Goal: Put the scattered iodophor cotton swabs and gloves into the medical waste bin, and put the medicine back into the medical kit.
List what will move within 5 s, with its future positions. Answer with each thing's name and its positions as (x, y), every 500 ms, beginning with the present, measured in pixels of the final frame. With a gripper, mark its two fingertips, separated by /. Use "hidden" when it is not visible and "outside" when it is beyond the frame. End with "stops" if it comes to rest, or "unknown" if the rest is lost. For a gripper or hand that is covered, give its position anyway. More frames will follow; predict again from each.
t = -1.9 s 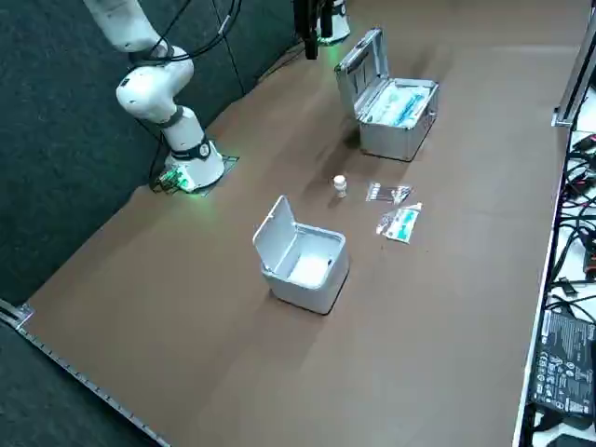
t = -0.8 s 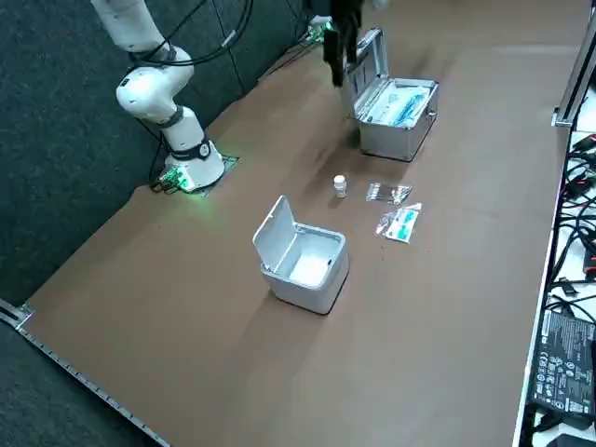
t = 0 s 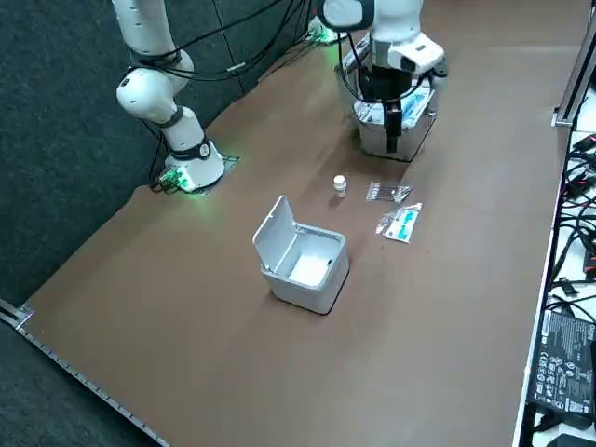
white and blue glove packet: (400, 223) (400, 223) (400, 223) (400, 223) (400, 223) (400, 224) (400, 224) (400, 224) (401, 223) (394, 215) (369, 194)
black two-finger gripper: (392, 152)/(393, 133) (401, 169)/(397, 152) (409, 186)/(400, 171) (416, 201)/(403, 188) (413, 206)/(401, 194) (411, 210)/(400, 199) (410, 210)/(402, 202) (408, 211)/(404, 206) (409, 207)/(406, 203) (404, 196)/(400, 191) (382, 175)/(380, 171)

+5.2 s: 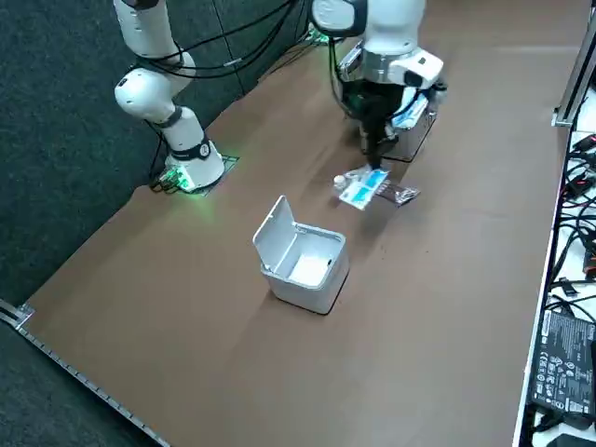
white and blue glove packet: (361, 187) (331, 217) (301, 248) (307, 266) (309, 272) stops
black two-finger gripper: (375, 169)/(373, 164) (347, 198)/(347, 193) (319, 227)/(320, 222) (327, 229)/(332, 222) (356, 202)/(365, 195) (390, 183)/(393, 172) (421, 176)/(412, 158) (427, 184)/(415, 165) (421, 197)/(410, 179) (417, 201)/(407, 186) (413, 202)/(405, 191)

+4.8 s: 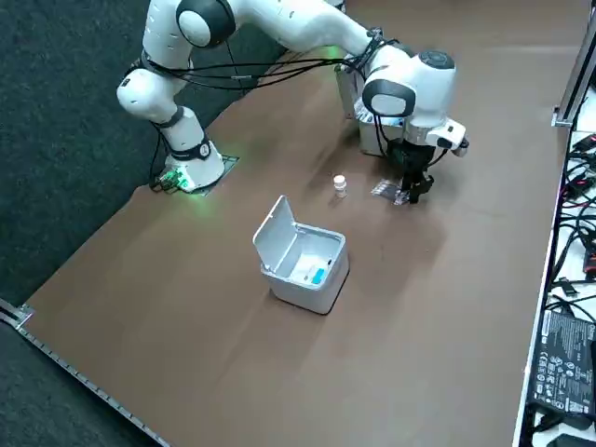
clear packet of iodophor swabs: (394, 193) (393, 192) (389, 189) (375, 187) (343, 205) (312, 223) (312, 249) (313, 274) stops
black two-finger gripper: (413, 203)/(404, 190) (412, 201)/(406, 193) (408, 196)/(404, 192) (395, 191)/(392, 188) (363, 212)/(363, 206) (332, 232)/(333, 225) (330, 244)/(333, 236) (328, 255)/(333, 247) (329, 222)/(335, 212) (330, 189)/(337, 178) (332, 163)/(339, 151)

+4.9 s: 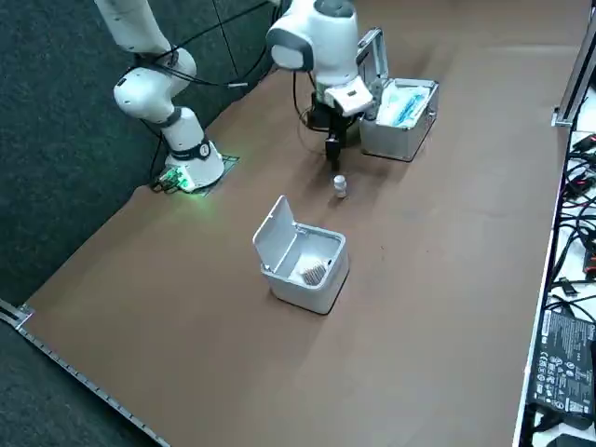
small white medicine bottle: (340, 186) (340, 186) (340, 186) (341, 186) (341, 186) (345, 181) (368, 147) (390, 114) (401, 105) (413, 96) (413, 100)
black two-finger gripper: (332, 161)/(339, 149) (334, 175)/(342, 164) (336, 187)/(344, 176) (337, 188)/(344, 179) (338, 189)/(344, 181) (343, 184)/(348, 177) (365, 150)/(370, 142) (387, 115)/(392, 108) (399, 106)/(403, 99) (411, 96)/(414, 90) (411, 100)/(415, 94)

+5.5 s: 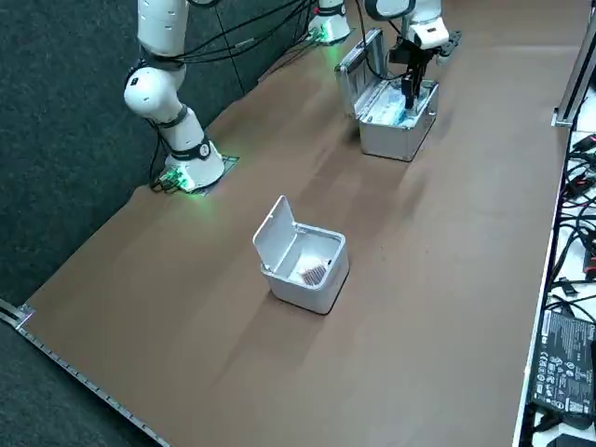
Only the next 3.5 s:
black two-finger gripper: (409, 108)/(413, 102) (412, 111)/(417, 102) (413, 104)/(421, 91) (413, 94)/(424, 78) (413, 84)/(427, 65) (381, 66)/(396, 47) (349, 49)/(364, 29) (322, 34)/(338, 14)

